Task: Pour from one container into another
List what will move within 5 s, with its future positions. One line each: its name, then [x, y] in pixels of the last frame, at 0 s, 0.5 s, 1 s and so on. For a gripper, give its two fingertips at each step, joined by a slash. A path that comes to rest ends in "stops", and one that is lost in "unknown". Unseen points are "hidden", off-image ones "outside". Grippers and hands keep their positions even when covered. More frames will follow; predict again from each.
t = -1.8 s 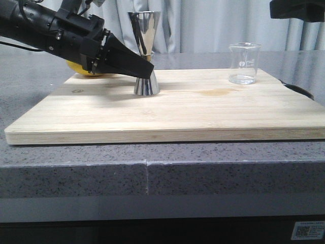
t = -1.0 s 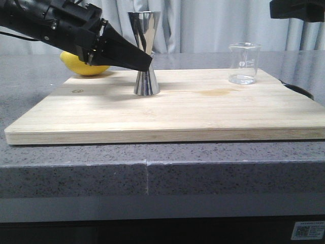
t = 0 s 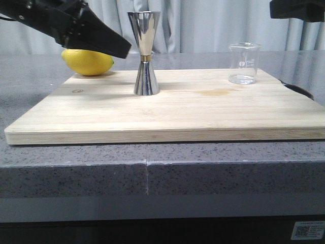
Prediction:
robot's left gripper: [125, 48]/[125, 50] [82, 17]/[83, 17] outside outside outside outside outside outside outside outside outside
robot's right gripper: [275, 8]/[304, 2] [275, 8]/[304, 2] outside outside outside outside outside outside outside outside outside

